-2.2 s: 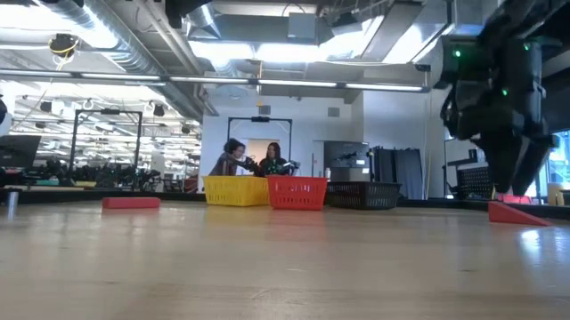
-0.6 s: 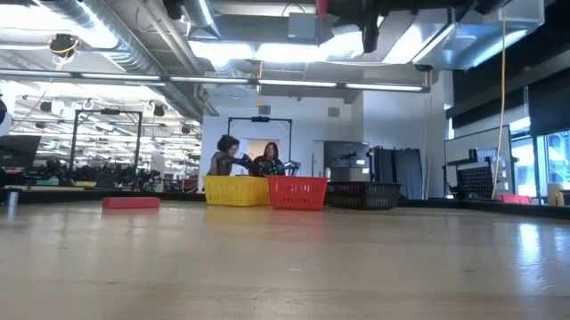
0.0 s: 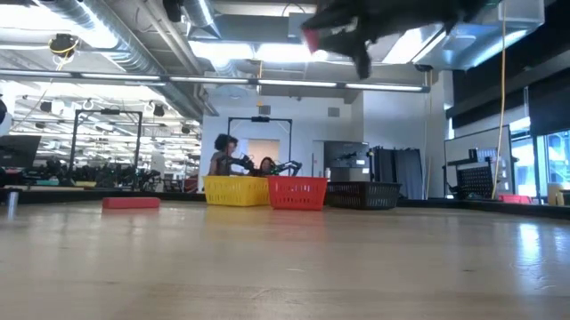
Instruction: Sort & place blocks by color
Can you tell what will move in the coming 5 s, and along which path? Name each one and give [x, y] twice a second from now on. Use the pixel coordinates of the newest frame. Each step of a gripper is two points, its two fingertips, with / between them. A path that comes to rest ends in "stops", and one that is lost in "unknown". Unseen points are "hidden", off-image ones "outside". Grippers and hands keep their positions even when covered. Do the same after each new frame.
red wedge block: [311, 39] [296, 159] [293, 175] hidden hidden hidden hidden hidden hidden hidden hidden
robot's left gripper: outside outside outside outside outside outside outside outside [219, 26]/outside [155, 93]/[165, 79] [120, 169]/[131, 171]
robot's right gripper: [307, 24]/[309, 39] [283, 149]/[292, 153] [285, 173]/[295, 177] [271, 141]/[290, 151] [318, 64]/[327, 89] outside outside outside outside outside outside

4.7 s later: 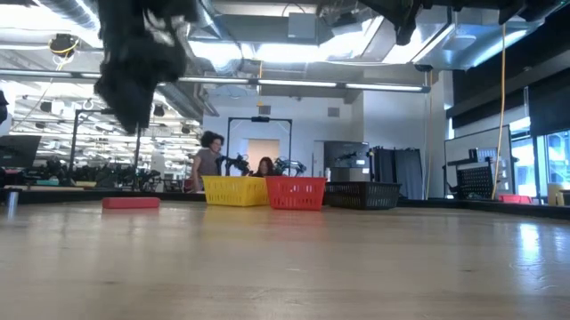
long red rectangular block: [131, 203] [131, 203] [131, 203] [142, 200] [199, 190] [256, 179] [303, 170] hidden hidden hidden hidden
robot's left gripper: [133, 130]/[145, 123] [128, 182]/[141, 185] [123, 197]/[138, 200] [113, 207]/[125, 210] [207, 127]/[211, 123] [284, 120]/[290, 117] [298, 175]/[305, 173] [299, 173]/[316, 168] [298, 99]/[313, 86] outside outside
robot's right gripper: outside outside/[356, 1] outside/[353, 6] outside/[353, 8] outside/[353, 8] outside stops

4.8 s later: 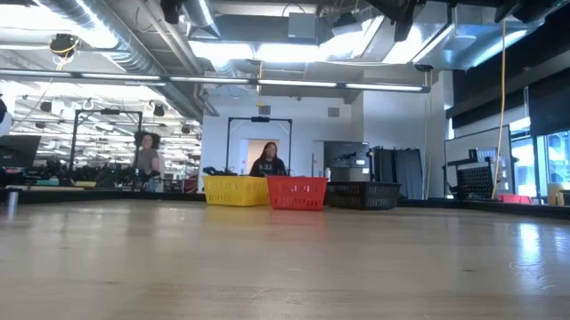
red block: hidden hidden hidden hidden hidden hidden hidden hidden [346, 17] [325, 14] [313, 51]
robot's right gripper: outside outside/[351, 5] outside/[489, 24] outside outside outside outside outside outside/[324, 10] outside/[315, 1] [298, 89]/[303, 98]

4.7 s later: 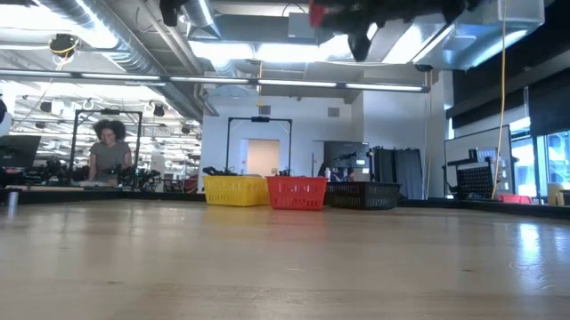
red block: [317, 12] [311, 77] [304, 142] [300, 181] hidden hidden hidden hidden hidden hidden hidden
robot's left gripper: outside outside outside outside outside outside outside outside [152, 26]/[152, 26] [154, 91]/[154, 91] [154, 92]/[154, 91]
robot's right gripper: outside/[313, 13] [298, 147]/[304, 153] [298, 182]/[307, 186] [290, 172]/[309, 181] [317, 59]/[325, 81] outside outside outside outside outside outside

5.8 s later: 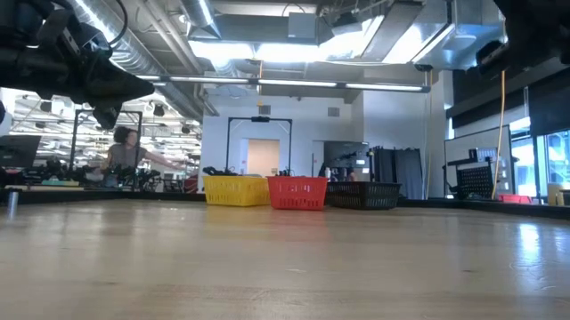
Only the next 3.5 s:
robot's right gripper: outside [472, 47]/[471, 47] [468, 70]/[466, 71] stops

